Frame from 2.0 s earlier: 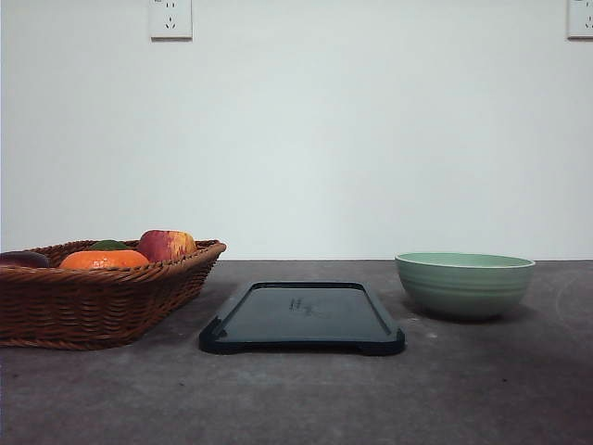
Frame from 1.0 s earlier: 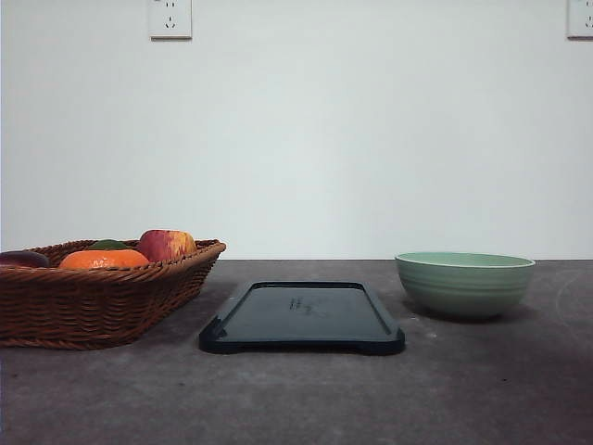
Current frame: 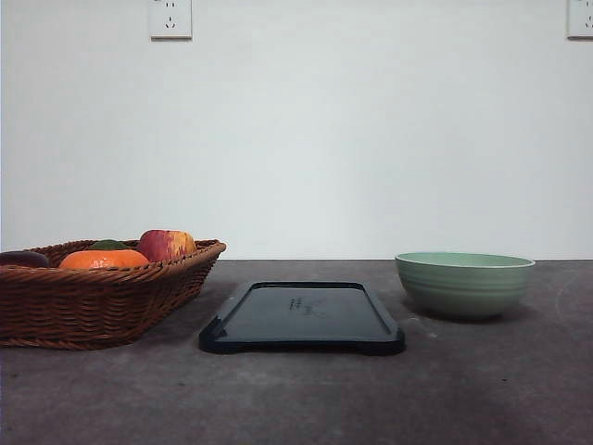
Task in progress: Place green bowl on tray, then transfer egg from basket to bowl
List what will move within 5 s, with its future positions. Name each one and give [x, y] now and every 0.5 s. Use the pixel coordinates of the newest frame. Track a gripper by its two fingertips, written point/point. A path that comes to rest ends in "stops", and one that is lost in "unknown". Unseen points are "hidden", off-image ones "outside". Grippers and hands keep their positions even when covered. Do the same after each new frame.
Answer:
green bowl: [465, 286] [465, 286] [465, 286] [465, 286] [465, 286] [464, 278] [460, 259] [428, 253] [378, 254] [327, 256] [311, 258]
robot's right gripper: outside outside [573, 141]/outside [543, 140]/[583, 153] [514, 218]/[550, 227] [511, 273]/[535, 278] [520, 278]/[521, 278] [457, 185]/[458, 185] [391, 194]/[391, 194] [369, 246]/[369, 246] [354, 255]/[354, 256]

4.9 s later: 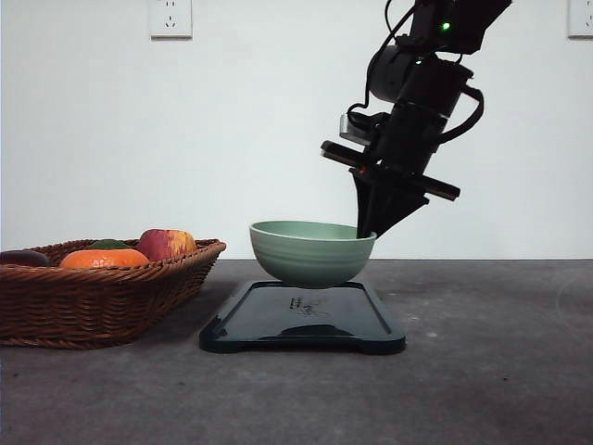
green bowl: [312, 254] [305, 274] [302, 279] stops
robot's left gripper: outside outside outside outside outside [4, 147]/[43, 133] [87, 195]/[118, 187] [96, 251]/[126, 248] [101, 284]/[132, 282] [105, 292]/[133, 290] [107, 293]/[126, 292]
robot's right gripper: [356, 250]/[357, 250] [346, 265]/[354, 267] [343, 253]/[355, 256] [362, 159]/[374, 164] [443, 169]/[455, 174] [463, 192]/[476, 196] [459, 186]/[472, 190] stops

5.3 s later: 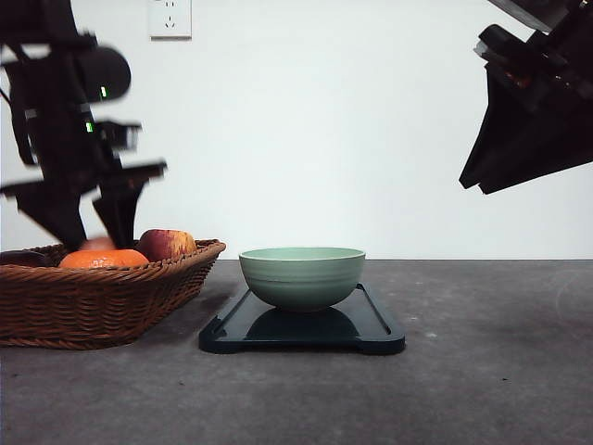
brown egg: [98, 253] [161, 164] [218, 107] [257, 171] [296, 235] [302, 249] [303, 265] hidden hidden hidden hidden
robot's left gripper: [106, 262]/[125, 260] [154, 114]/[169, 103] [235, 110]/[251, 100] [287, 183]/[304, 176] [304, 240]/[321, 236] [309, 251]/[326, 248] [303, 272]/[333, 267] [299, 265]/[329, 259] [268, 131]/[299, 115] [155, 130]/[190, 112] [70, 169]/[110, 151]

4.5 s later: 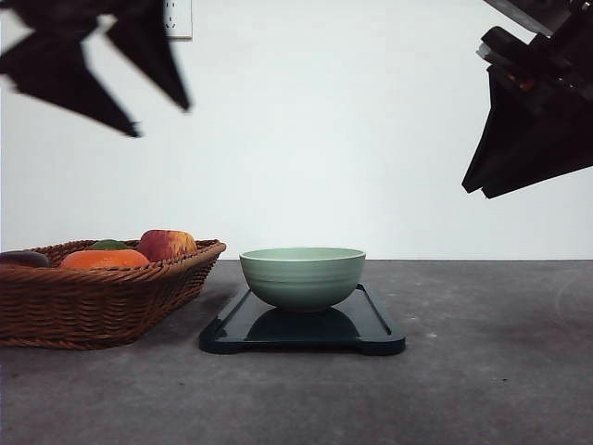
robot's left gripper: [155, 130]/[190, 112] [70, 169]/[110, 151] [83, 167]/[83, 167] [68, 142]/[68, 142] outside outside outside stops
robot's right gripper: [462, 190]/[475, 195] [462, 194]/[475, 199] [461, 195]/[462, 196] [461, 195]/[462, 196] [461, 195]/[462, 196] [461, 195]/[462, 196] [461, 195]/[462, 196] [462, 163]/[463, 163] [528, 138]/[529, 138] outside outside

